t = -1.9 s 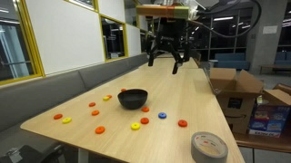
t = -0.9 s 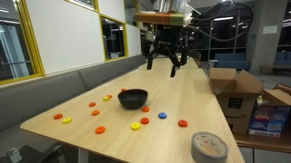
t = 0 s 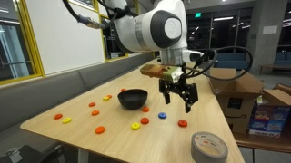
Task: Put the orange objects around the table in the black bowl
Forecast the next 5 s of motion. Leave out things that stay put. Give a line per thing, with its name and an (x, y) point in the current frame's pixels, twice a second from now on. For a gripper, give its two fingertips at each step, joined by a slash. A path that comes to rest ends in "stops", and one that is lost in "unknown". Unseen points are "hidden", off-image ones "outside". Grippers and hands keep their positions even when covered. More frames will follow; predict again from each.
red-orange ring disc: (182, 123) (182, 123) (182, 123) (182, 123) (182, 123) (182, 123) (183, 123) (179, 120) (169, 111) (152, 97) (135, 88)
gripper: (187, 111)/(169, 104) (188, 126)/(171, 116) (189, 129)/(174, 118) (193, 132)/(179, 120) (194, 131)/(180, 119) (192, 132)/(179, 120) (189, 127)/(183, 121) (187, 126)/(181, 121) (175, 114)/(169, 110) (159, 96)/(154, 93) (137, 86)/(133, 84)

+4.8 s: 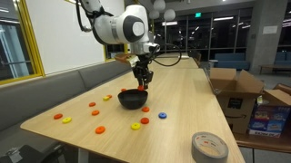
red-orange ring disc: (141, 88) (125, 88) (118, 90) (121, 94) hidden hidden hidden hidden hidden hidden hidden
gripper: (146, 89)/(141, 87) (126, 86)/(122, 84) (121, 91)/(117, 89) (131, 96)/(127, 94) (138, 97)/(130, 94) (134, 87)/(124, 84) (116, 88)/(104, 84) (99, 103)/(85, 99) (91, 111)/(77, 107) (96, 114)/(84, 111) (100, 114)/(89, 111)

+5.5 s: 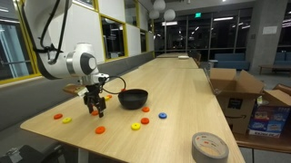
orange ring disc: (95, 113) (96, 113) (99, 107) (106, 96) (112, 86) hidden hidden hidden hidden hidden hidden
gripper: (101, 116)/(92, 112) (100, 114)/(95, 112) (102, 110)/(97, 108) (108, 93)/(103, 91) (119, 88)/(114, 87) (129, 92)/(125, 92) (135, 99)/(126, 97) (134, 99)/(124, 97) (128, 89)/(117, 88) (117, 96)/(105, 95) (111, 108)/(99, 104)

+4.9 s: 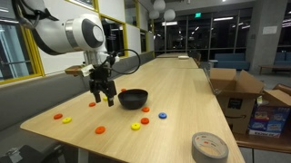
orange ring disc: (100, 130) (100, 130) (100, 130) (100, 130) (100, 130) (100, 130) (100, 130) (101, 129) (104, 121) (112, 99) (118, 88)
gripper: (111, 105)/(99, 102) (112, 117)/(98, 112) (106, 131)/(92, 125) (107, 136)/(94, 129) (109, 134)/(97, 126) (109, 135)/(97, 126) (108, 135)/(96, 128) (105, 131)/(99, 127) (108, 124)/(103, 120) (116, 98)/(110, 96) (122, 88)/(116, 87)

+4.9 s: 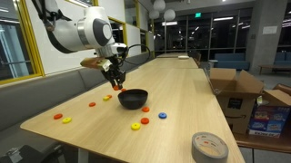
orange ring disc: (116, 87) (122, 91) (127, 96) (128, 99) stops
gripper: (121, 88)/(115, 87) (127, 91)/(121, 90) (131, 96)/(122, 95) (130, 91)/(119, 90) (117, 81)/(105, 81) (100, 83)/(86, 83) (89, 92)/(75, 92) (91, 97)/(77, 97) (96, 102)/(83, 101) (100, 104)/(88, 103) (99, 104)/(92, 103)

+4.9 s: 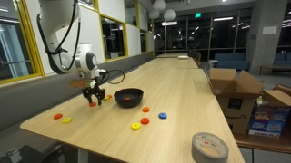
red-orange ring disc: (92, 104) (94, 105) (104, 98) (114, 92) (125, 85) hidden hidden hidden hidden hidden hidden
gripper: (100, 104)/(91, 104) (98, 104)/(93, 103) (102, 94)/(97, 94) (113, 83)/(108, 82) (129, 85)/(124, 84) (136, 91)/(130, 90) (139, 90)/(128, 89) (134, 75)/(122, 76) (137, 69)/(121, 71) (136, 65)/(116, 66) (134, 62)/(113, 62)

